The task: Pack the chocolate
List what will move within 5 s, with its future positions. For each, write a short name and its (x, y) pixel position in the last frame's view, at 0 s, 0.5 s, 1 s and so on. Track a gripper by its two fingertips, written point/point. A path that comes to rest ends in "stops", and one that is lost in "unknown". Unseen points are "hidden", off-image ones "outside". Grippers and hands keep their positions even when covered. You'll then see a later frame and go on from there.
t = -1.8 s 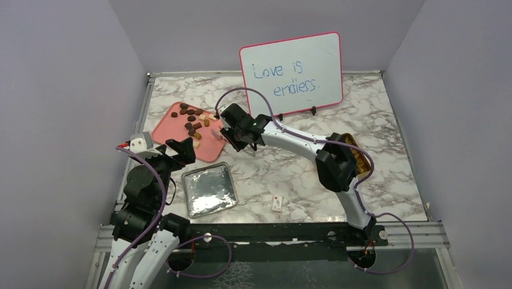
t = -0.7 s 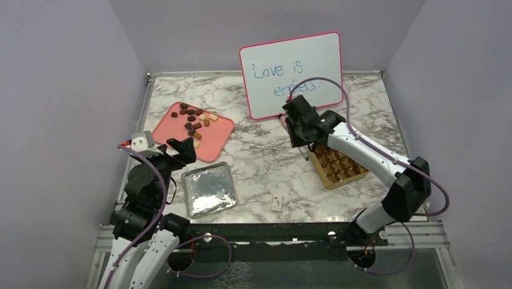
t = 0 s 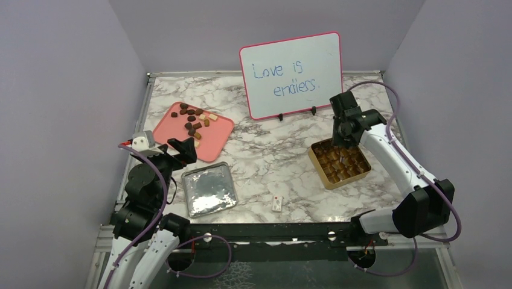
pink-tipped tongs: (342, 143) (343, 147) (345, 151) (341, 145) (323, 143) (289, 144) (236, 147) (216, 149) (214, 149) (211, 149) (211, 152)
robot's left gripper: (167, 144)/(192, 137) (168, 143)/(193, 137) (168, 143)/(193, 137) (168, 144)/(193, 138) (168, 144)/(192, 138) (164, 145)/(188, 138) (154, 147)/(179, 139) (150, 149)/(174, 139) stops
robot's right gripper: (338, 144)/(345, 144) (344, 150)/(351, 151) (343, 153)/(354, 154) (343, 147)/(353, 147) (326, 138)/(335, 139) (288, 149)/(295, 147) (236, 152)/(242, 147) (217, 155)/(223, 149) (213, 155)/(218, 148) (213, 156)/(218, 150) (212, 159)/(217, 153)

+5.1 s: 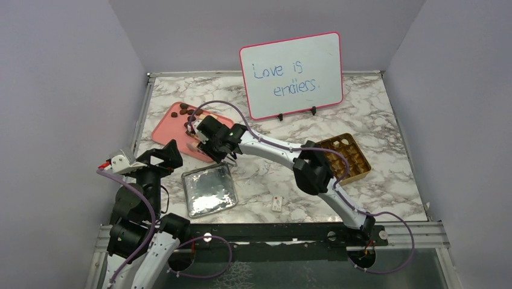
pink-tipped tongs: (211, 152) (214, 154) (217, 156) (221, 155) (225, 155) (216, 151) (214, 154) (218, 158) (225, 158) (253, 164) (288, 169)
square white chocolate: (195, 144) (197, 144) (199, 146) (199, 146) (199, 146) (199, 146) (199, 146) (200, 146) (206, 146) (234, 145) hidden
robot's left gripper: (149, 150)/(172, 140) (148, 150)/(172, 140) (148, 150)/(172, 140) (148, 150)/(172, 140) (149, 150)/(172, 139) (149, 150)/(172, 139) (149, 150)/(172, 139) (149, 150)/(172, 139) (149, 150)/(172, 139) (153, 148)/(177, 139) (178, 144)/(202, 139)
robot's right gripper: (214, 160)/(218, 153) (215, 160)/(219, 155) (219, 162)/(223, 157) (221, 160)/(225, 155) (228, 162)/(233, 157) (217, 159)/(222, 154) (215, 162)/(220, 157) (219, 164)/(222, 161) (227, 164)/(229, 162) (251, 168)/(253, 166) (281, 172)/(284, 170)

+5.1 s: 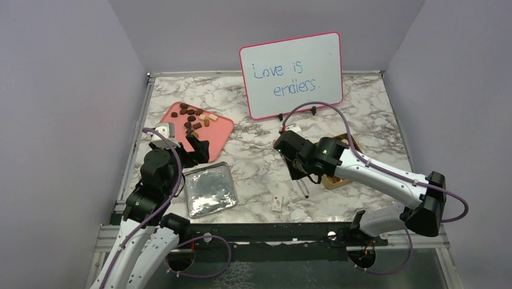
pink-tipped tongs: (293, 169) (324, 173) (328, 174) (327, 170) (306, 165) (271, 160) (252, 154) (236, 145) (220, 139) (210, 139) (210, 139)
robot's left gripper: (183, 144)/(207, 141) (185, 144)/(209, 142) (185, 144)/(209, 142) (185, 144)/(209, 142) (196, 145)/(218, 142) (217, 138)/(236, 132) (212, 144)/(232, 138) (190, 134)/(213, 127) (165, 142)/(186, 133) (161, 143)/(182, 132) (160, 143)/(182, 133)
robot's right gripper: (293, 172)/(295, 171) (324, 178)/(327, 177) (327, 179)/(332, 178) (324, 176)/(333, 176) (309, 160)/(316, 158) (266, 160)/(272, 156) (248, 154)/(254, 148) (236, 151)/(241, 145) (216, 146)/(221, 140) (210, 145)/(214, 140) (210, 145)/(213, 142)

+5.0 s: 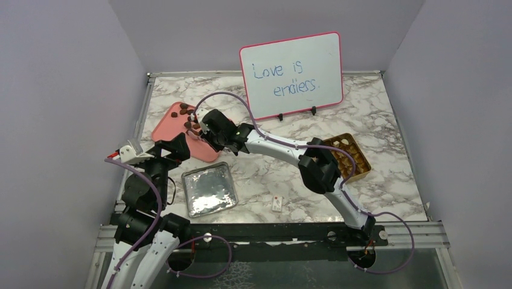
pink-tipped tongs: (210, 139) (222, 146) (239, 145) (271, 151) (302, 156) (333, 160) (334, 163) (335, 164) (335, 164) (329, 157) (307, 145)
caramel-brown chocolate: (194, 133) (205, 139) (219, 132) hidden hidden hidden hidden hidden hidden hidden hidden
robot's left gripper: (160, 143)/(181, 133) (160, 143)/(182, 132) (168, 141)/(190, 132) (188, 144)/(211, 140) (187, 144)/(210, 140) (188, 144)/(211, 141) (187, 144)/(210, 141) (187, 144)/(210, 141) (187, 144)/(210, 141) (187, 144)/(210, 140) (180, 143)/(203, 139)
robot's right gripper: (210, 145)/(213, 142) (220, 149)/(222, 146) (238, 147)/(241, 144) (272, 155)/(275, 153) (306, 159)/(310, 158) (328, 158)/(333, 158) (331, 161)/(335, 161) (333, 166)/(338, 166) (332, 166)/(339, 167) (330, 158)/(337, 158) (303, 143)/(309, 141)

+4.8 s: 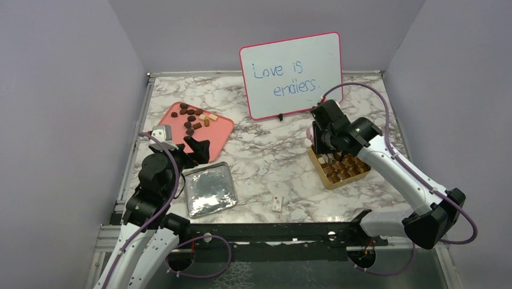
pink-tipped tongs: (320, 148) (287, 139) (254, 130) (231, 124) (229, 124) (229, 125) (229, 126) (231, 131) (241, 135) (267, 139) (304, 151)
rectangular white chocolate: (213, 117) (213, 117) (213, 117) (213, 117) (213, 117) (213, 117) (213, 118) (214, 121) (224, 122) (255, 121) hidden
robot's left gripper: (184, 144)/(208, 140) (173, 143)/(197, 138) stops
robot's right gripper: (316, 148)/(324, 147) (280, 136)/(286, 134) (241, 130)/(246, 126) (230, 127)/(235, 123) (229, 128)/(233, 124) (228, 128)/(232, 124) (228, 129)/(232, 126) (231, 137)/(233, 134) (241, 139)/(244, 137) (267, 143)/(271, 142) (302, 156)/(306, 158)

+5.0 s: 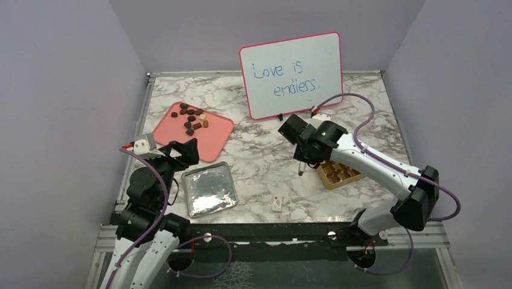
pink-tipped tongs: (304, 151) (312, 154) (320, 156) (327, 159) (314, 150) (301, 142) (281, 136) (256, 131) (232, 127) (221, 129) (220, 131)
robot's right gripper: (301, 156)/(306, 158) (323, 161)/(327, 163) (330, 163)/(334, 165) (329, 160)/(337, 165) (330, 156)/(337, 160) (308, 141)/(316, 143) (275, 139)/(282, 137) (246, 137)/(252, 134) (225, 130)/(231, 126) (221, 137)/(226, 133) (220, 138)/(225, 134)

